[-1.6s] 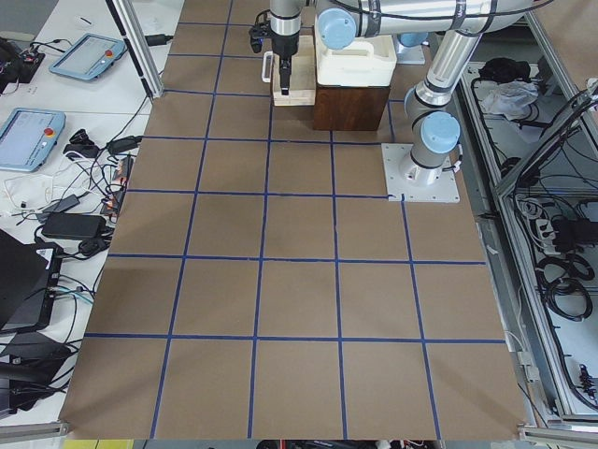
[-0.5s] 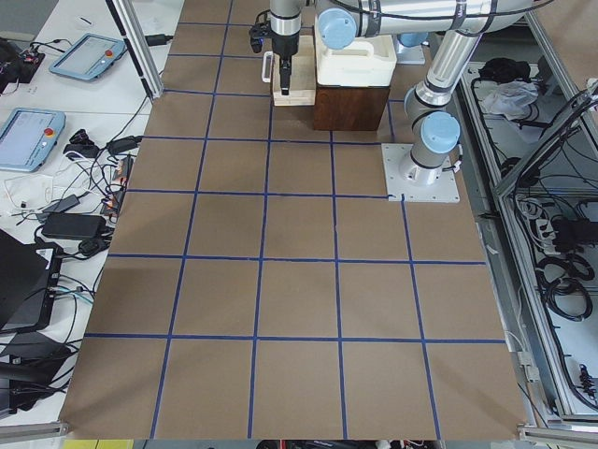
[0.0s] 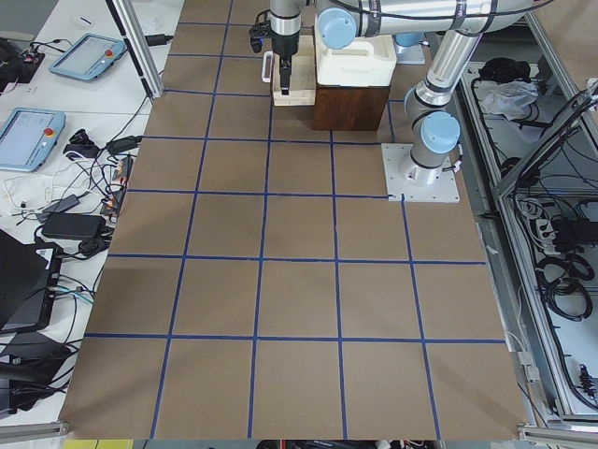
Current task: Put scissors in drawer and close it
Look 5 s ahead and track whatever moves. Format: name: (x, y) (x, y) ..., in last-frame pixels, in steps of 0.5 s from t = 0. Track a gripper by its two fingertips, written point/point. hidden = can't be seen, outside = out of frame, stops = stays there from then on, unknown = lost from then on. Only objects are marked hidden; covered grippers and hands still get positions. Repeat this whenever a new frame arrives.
robot's right gripper: outside outside outside outside (303, 7)/(287, 5) (303, 11)/(288, 10) (303, 12)/(289, 11) (302, 13)/(290, 12) (301, 13)/(292, 13) (300, 13)/(294, 12) (295, 3)/(289, 3)

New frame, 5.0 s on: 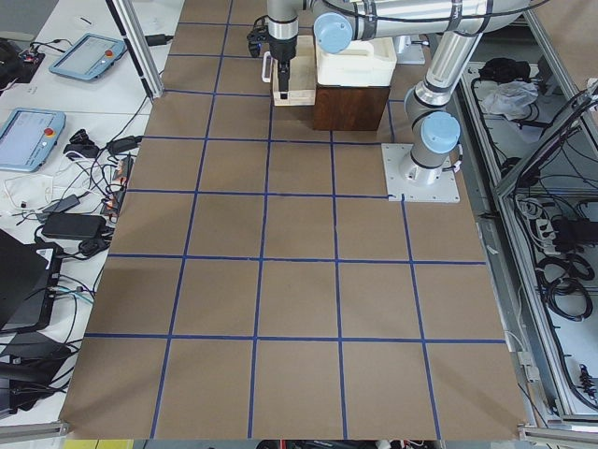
robot's right gripper: (295, 2)/(289, 2) outside outside outside (289, 3)/(281, 3) (295, 36)/(287, 36) (294, 51)/(286, 51) (293, 58)/(286, 58) (294, 64)/(287, 64) stops

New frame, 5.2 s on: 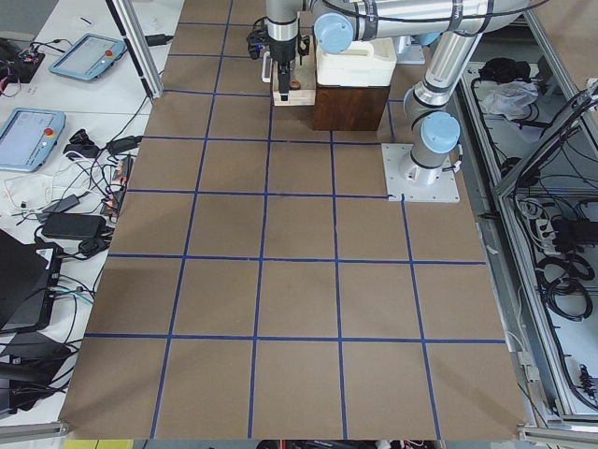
robot's left gripper: (285, 101)/(285, 83) (277, 104)/(277, 85) (257, 100)/(259, 82) (244, 89)/(246, 71) (238, 90)/(240, 73) (242, 90)/(242, 74) (249, 91)/(248, 76) (257, 91)/(256, 76) (262, 90)/(261, 75) (268, 90)/(266, 76) (273, 90)/(271, 76)
robot's right gripper: (301, 64)/(282, 65) (295, 52)/(272, 49) (285, 12)/(263, 4) outside outside outside stops

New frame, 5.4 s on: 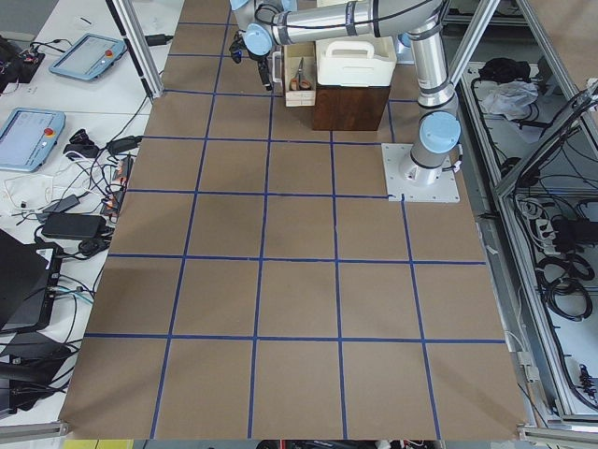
wooden drawer with white handle: (305, 71) (307, 71) (310, 71) (313, 71) (318, 71) (322, 70) (325, 70) (328, 70) stops
robot's left gripper: (270, 90)/(269, 75) (274, 89)/(271, 74) (280, 90)/(276, 76) (285, 90)/(282, 77) (290, 90)/(286, 77) (294, 89)/(290, 77) (297, 91)/(294, 78) (300, 92)/(297, 80) (304, 91)/(301, 79) stops

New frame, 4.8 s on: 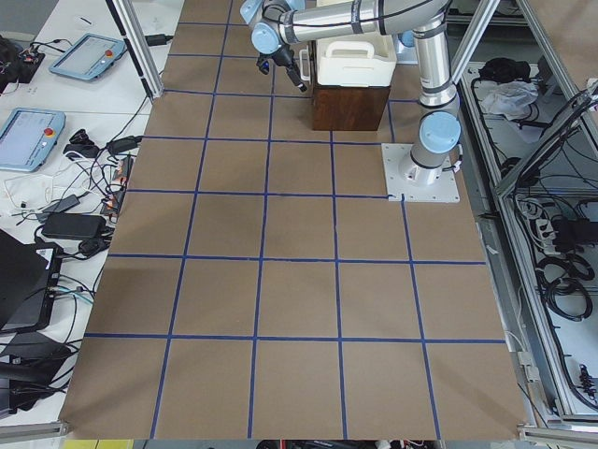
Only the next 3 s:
robot's left gripper: (305, 90)/(302, 79) (301, 89)/(297, 77) (273, 80)/(269, 64) (245, 80)/(246, 61) (241, 84)/(244, 64) (261, 85)/(263, 65) (266, 82)/(267, 62)

